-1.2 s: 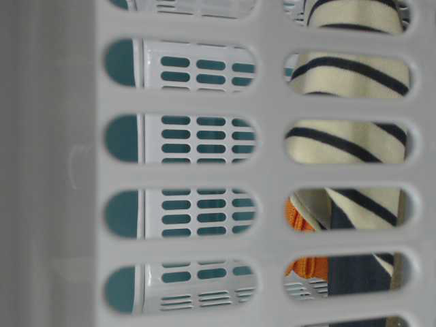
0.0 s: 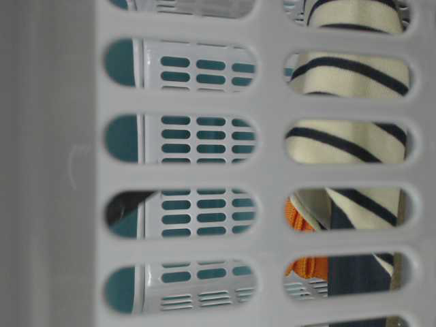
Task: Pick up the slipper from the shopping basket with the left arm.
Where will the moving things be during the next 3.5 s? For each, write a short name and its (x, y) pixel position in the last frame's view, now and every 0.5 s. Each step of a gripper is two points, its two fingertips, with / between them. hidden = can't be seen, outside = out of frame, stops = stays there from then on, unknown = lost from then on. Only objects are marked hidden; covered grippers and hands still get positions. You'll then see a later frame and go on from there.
striped cream and navy slipper: (360, 170) (362, 168) (368, 162) (364, 154) hidden hidden hidden hidden
black and white robot gripper: (174, 181)/(170, 174) (257, 145)/(256, 136) (381, 143)/(391, 132) (367, 117)/(368, 109) outside outside outside outside

